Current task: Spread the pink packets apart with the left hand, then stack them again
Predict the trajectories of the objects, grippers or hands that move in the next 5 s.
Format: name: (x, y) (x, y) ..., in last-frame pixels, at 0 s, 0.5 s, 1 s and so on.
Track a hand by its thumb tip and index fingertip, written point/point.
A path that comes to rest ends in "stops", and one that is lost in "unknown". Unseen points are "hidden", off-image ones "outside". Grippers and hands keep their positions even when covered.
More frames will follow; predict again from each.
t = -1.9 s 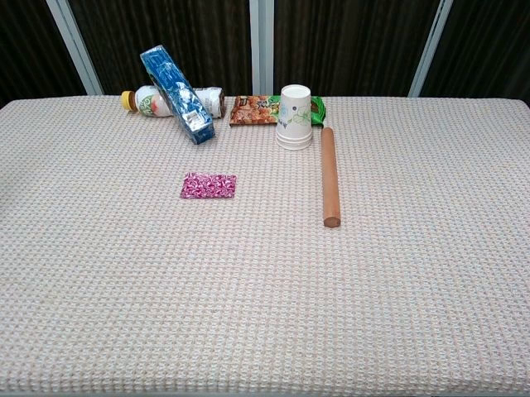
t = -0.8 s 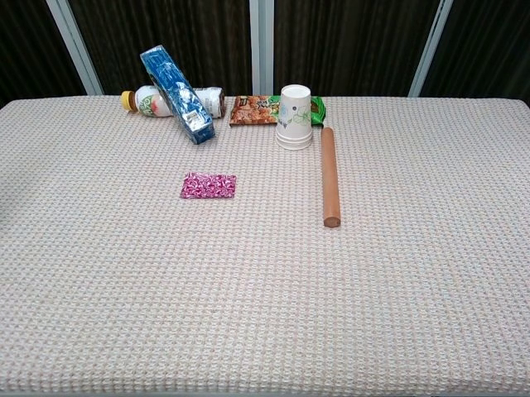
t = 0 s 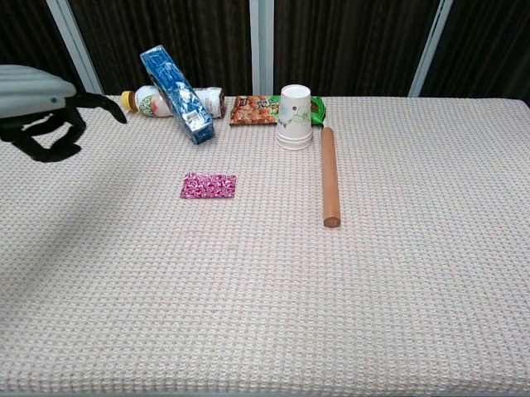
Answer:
pink patterned packet: (208, 185) (208, 185) (208, 185) (208, 189) (207, 202) (206, 214) (205, 217) (204, 223) stops
pink patterned packet: (208, 186) (208, 186) (208, 186) (208, 188) (208, 194) (207, 197) (207, 198) (207, 198) (207, 199) (207, 199) (186, 198)
left robot hand: (79, 149)/(124, 122) (144, 176)/(184, 155) (167, 187)/(203, 169) (175, 199)/(211, 183) (174, 215)/(211, 199) (170, 228)/(209, 213) (169, 220)/(207, 204) (161, 233)/(202, 216) (166, 227)/(205, 211) (194, 212)/(228, 193) (174, 214)/(208, 197)

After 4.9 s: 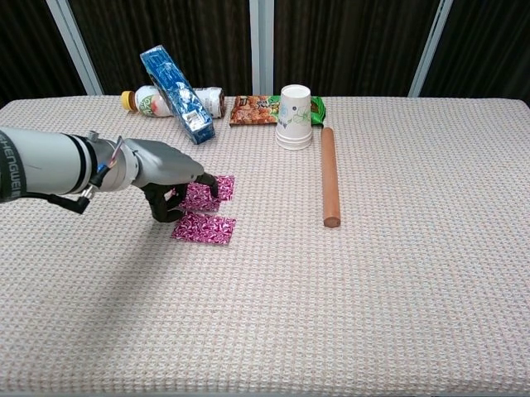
pink patterned packet: (194, 198) (156, 198) (143, 199) (137, 199) stops
pink patterned packet: (207, 187) (207, 187) (207, 187) (207, 187) (207, 187) (207, 187) (207, 187) (206, 184) (202, 189) (199, 213) (200, 225)
left robot hand: (181, 215)/(215, 197) (144, 211)/(179, 195) (148, 194)/(179, 175) (169, 193)/(195, 163) (191, 198)/(212, 165) (199, 201)/(216, 171) (202, 203)/(218, 175) (200, 199)/(215, 172) (194, 204)/(211, 176) (189, 229)/(209, 197) (190, 242)/(211, 210)

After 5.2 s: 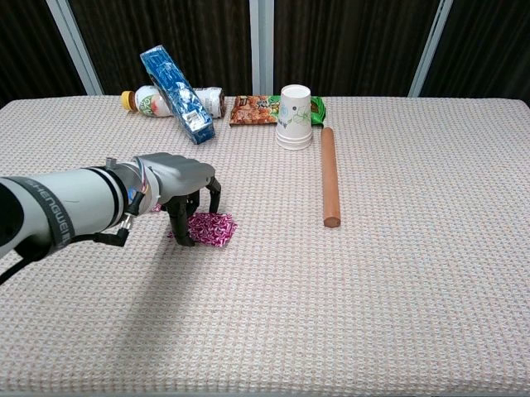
pink patterned packet: (137, 199) (137, 199) (137, 199) (137, 199) (137, 199) (138, 199) (137, 200) (138, 200) (144, 198) (184, 209) (202, 222)
left robot hand: (191, 245)/(212, 213) (193, 242)/(216, 210) (191, 246)/(219, 215) (191, 246)/(221, 215) (151, 215)/(175, 185) (123, 218)/(143, 189) (128, 216)/(147, 187) (129, 218)/(147, 188) (134, 213)/(149, 184) (170, 225)/(190, 195) (187, 236)/(209, 207)

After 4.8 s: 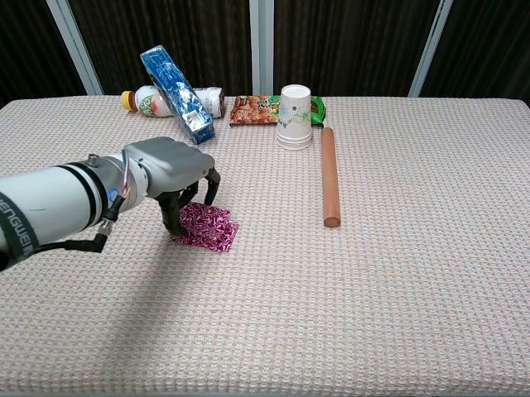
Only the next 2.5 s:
pink patterned packet: (200, 219) (205, 226) (205, 228) stops
left robot hand: (185, 234)/(207, 204) (189, 240)/(211, 210) (192, 242)/(217, 209) (163, 210)/(187, 171) (115, 159)/(137, 116) outside

